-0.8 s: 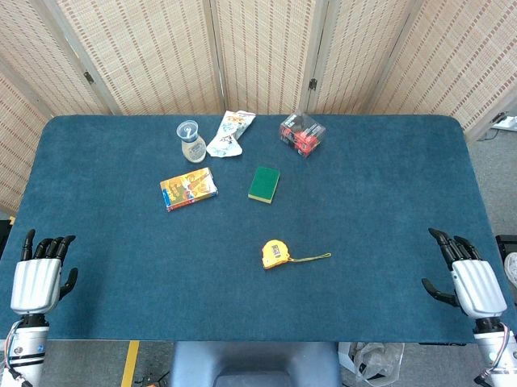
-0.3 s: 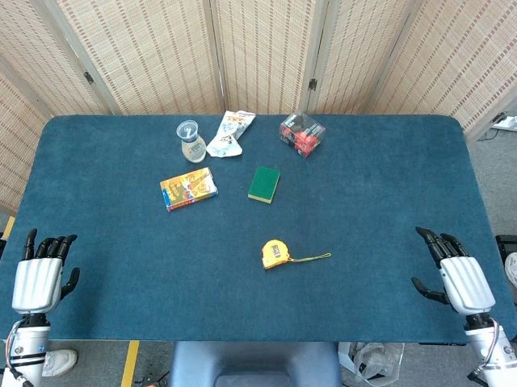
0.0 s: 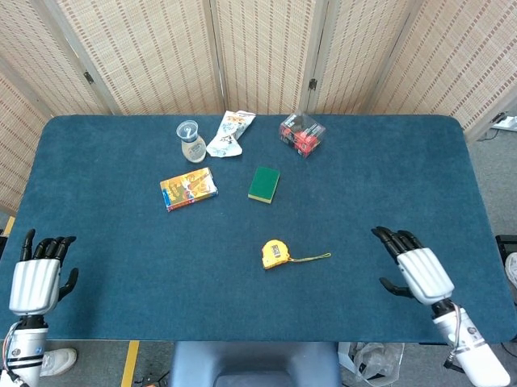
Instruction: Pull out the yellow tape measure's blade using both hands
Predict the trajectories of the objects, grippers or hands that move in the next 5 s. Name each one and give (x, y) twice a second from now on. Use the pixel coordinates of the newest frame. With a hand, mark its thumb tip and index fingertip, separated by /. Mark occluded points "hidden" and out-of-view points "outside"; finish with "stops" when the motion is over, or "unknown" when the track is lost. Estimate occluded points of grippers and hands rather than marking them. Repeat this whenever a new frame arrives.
yellow tape measure: (275, 254) (275, 254) (275, 254) (275, 254) (271, 246) (259, 232) (239, 225) (223, 228) (215, 227) (210, 227) (207, 228)
left hand: (76, 269)/(75, 238) (67, 273)/(66, 245) (65, 276)/(64, 249) (64, 276)/(63, 249) (76, 266)/(75, 237) (118, 251)/(117, 217) (163, 247)/(158, 204) (183, 246)/(176, 200) (194, 245)/(184, 200) (198, 244)/(189, 199) (200, 244)/(192, 199)
right hand: (381, 279)/(372, 231) (310, 272)/(285, 232) (296, 269)/(273, 237) (286, 266)/(266, 240) (278, 258)/(261, 233) (264, 247)/(250, 218) (245, 241)/(232, 209) (228, 243)/(216, 213) (220, 242)/(207, 212) (215, 242)/(203, 211) (211, 243)/(200, 212)

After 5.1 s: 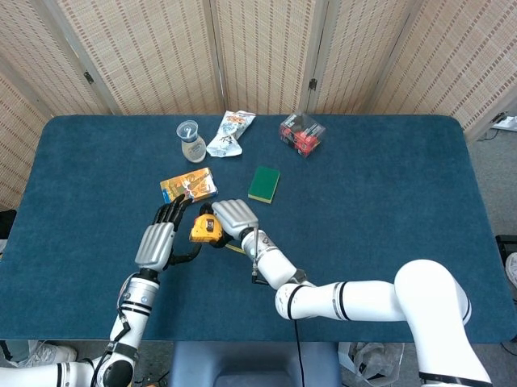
yellow tape measure: (207, 228) (209, 228) (209, 228) (210, 229) (212, 230) (212, 228) (212, 227) (214, 226) (221, 222) (236, 216) (253, 209)
left hand: (200, 244)/(192, 199) (200, 243)/(191, 199) (200, 243)/(192, 198) (197, 239)/(190, 198) (194, 234)/(186, 198) (183, 230)/(180, 196) (179, 229)/(188, 217) (178, 229)/(185, 226) (174, 226)/(180, 224) (166, 223)/(172, 220) (157, 221)/(164, 218)
right hand: (211, 244)/(200, 213) (212, 244)/(202, 213) (212, 244)/(202, 213) (213, 244)/(203, 214) (215, 244)/(204, 214) (216, 243)/(205, 213) (217, 242)/(206, 212) (218, 241)/(208, 211) (225, 237)/(215, 208) (241, 230)/(231, 200) (258, 223)/(249, 193)

